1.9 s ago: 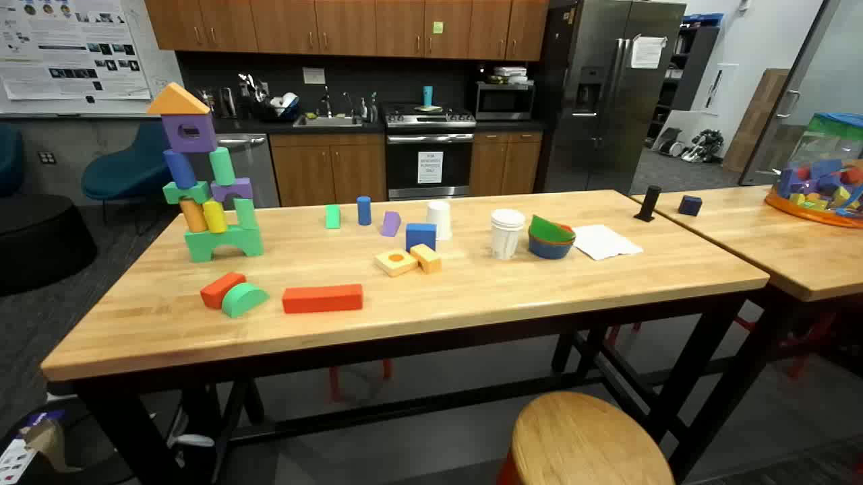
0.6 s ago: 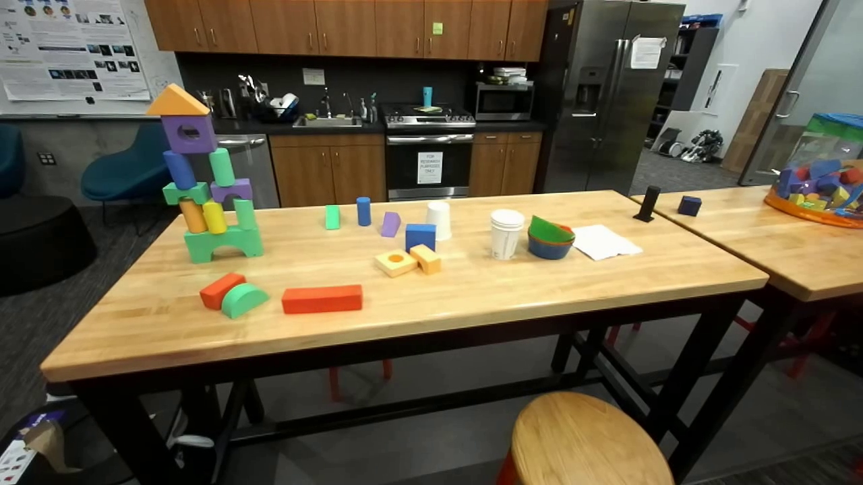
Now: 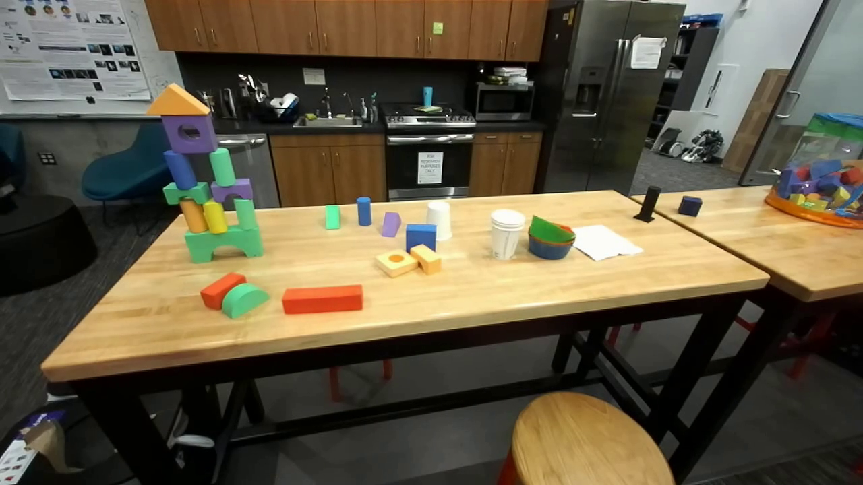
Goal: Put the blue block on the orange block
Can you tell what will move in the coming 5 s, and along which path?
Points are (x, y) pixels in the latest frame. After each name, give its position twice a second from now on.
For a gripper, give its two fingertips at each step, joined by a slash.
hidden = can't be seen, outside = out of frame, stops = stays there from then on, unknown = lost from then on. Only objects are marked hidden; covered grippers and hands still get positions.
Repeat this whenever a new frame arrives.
gripper: (16, 209)/outside (77, 213)/(14, 213) (163, 213)/(118, 212) (179, 215)/(137, 213) (182, 229)/(136, 231) (254, 256)/(216, 264) (313, 238)/(282, 247) (329, 232)/(297, 239) (348, 229)/(317, 233) (363, 222)/(337, 221) (363, 216)/(342, 212)

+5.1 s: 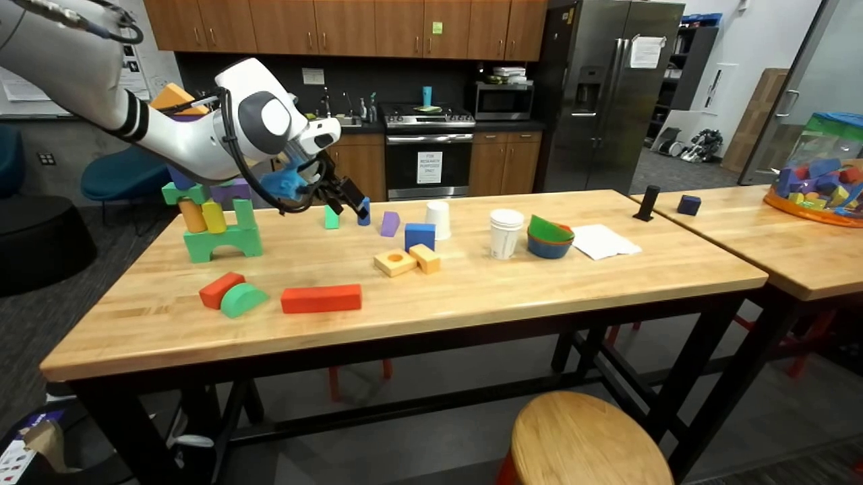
blue cube block: (421, 238) (421, 238) (421, 238) (421, 238) (421, 238) (420, 239) (419, 239) (418, 236) (415, 223) (406, 193) (404, 176)
gripper: (363, 217)/(342, 212) (366, 238)/(349, 231) (390, 239)/(384, 225) (404, 230)/(408, 211) (410, 233)/(418, 212) (415, 241)/(424, 221) (413, 235)/(417, 222) (414, 232)/(415, 224) (411, 210)/(411, 202) (398, 168)/(394, 162) (401, 168)/(396, 163)

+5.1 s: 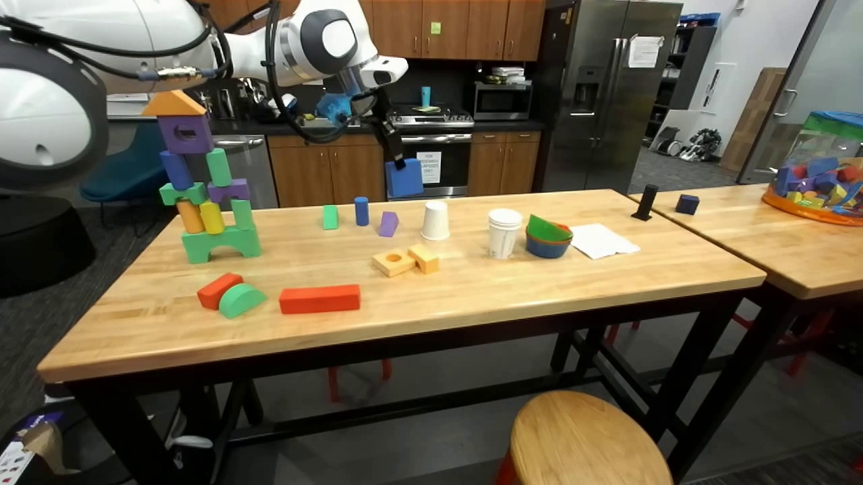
blue cube block: (405, 176) (398, 158) (382, 189) (379, 191) (352, 199) (332, 225) (333, 239) (340, 240) (342, 241) (333, 246) (321, 249)
gripper: (402, 168)/(397, 163) (396, 147)/(390, 142) (379, 179)/(374, 173) (377, 180)/(373, 175) (351, 189)/(345, 183) (324, 216)/(318, 209) (334, 230)/(332, 220) (334, 230)/(332, 220) (338, 229)/(341, 219) (322, 239)/(329, 228) (310, 240)/(318, 228)

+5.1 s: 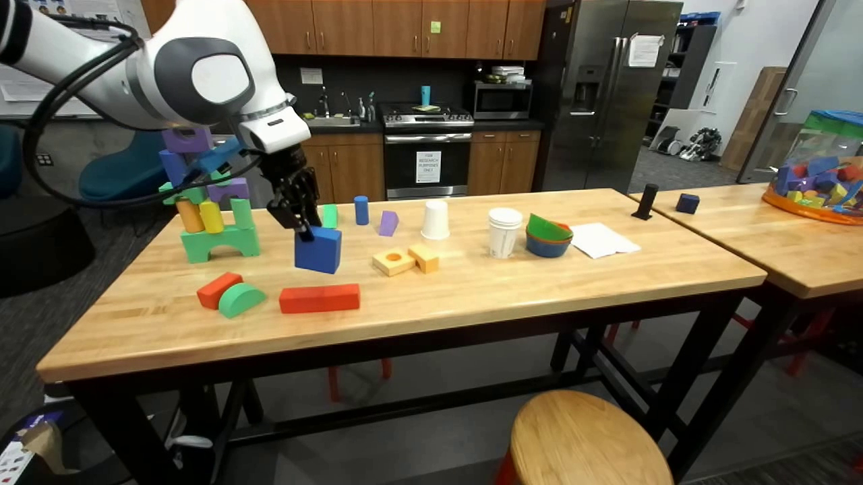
blue cube block: (318, 249) (312, 258) (307, 266) (302, 273) (303, 272) (307, 272) (313, 275) (315, 273) stops
gripper: (309, 240)/(316, 229) (305, 250)/(310, 239) (297, 259)/(301, 249) (294, 262)/(299, 252) (294, 262)/(299, 251) (299, 262)/(303, 251) (305, 266)/(309, 254) stops

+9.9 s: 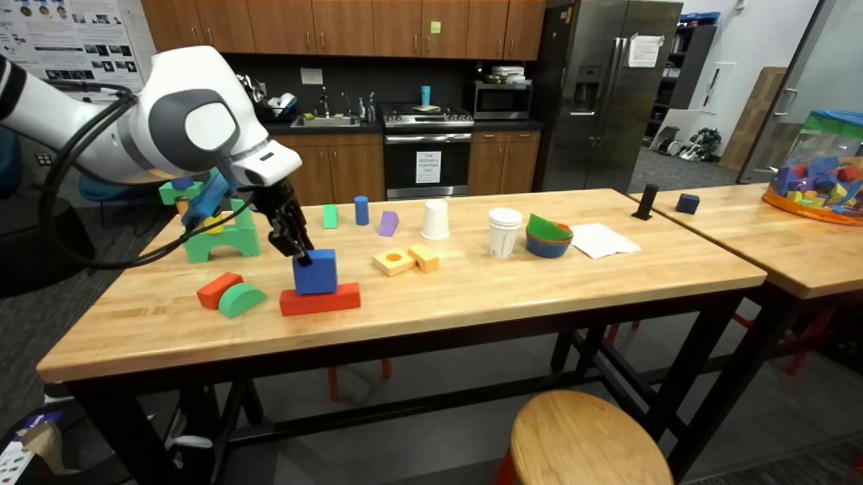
gripper: (307, 263)/(310, 252) (307, 264)/(310, 252) (307, 264)/(310, 252) (307, 265)/(310, 253) (307, 266)/(309, 255) (307, 267)/(309, 256) (308, 268)/(310, 254) (307, 270)/(309, 249) (304, 265)/(312, 239) (302, 222)/(297, 197) (298, 214)/(286, 189)

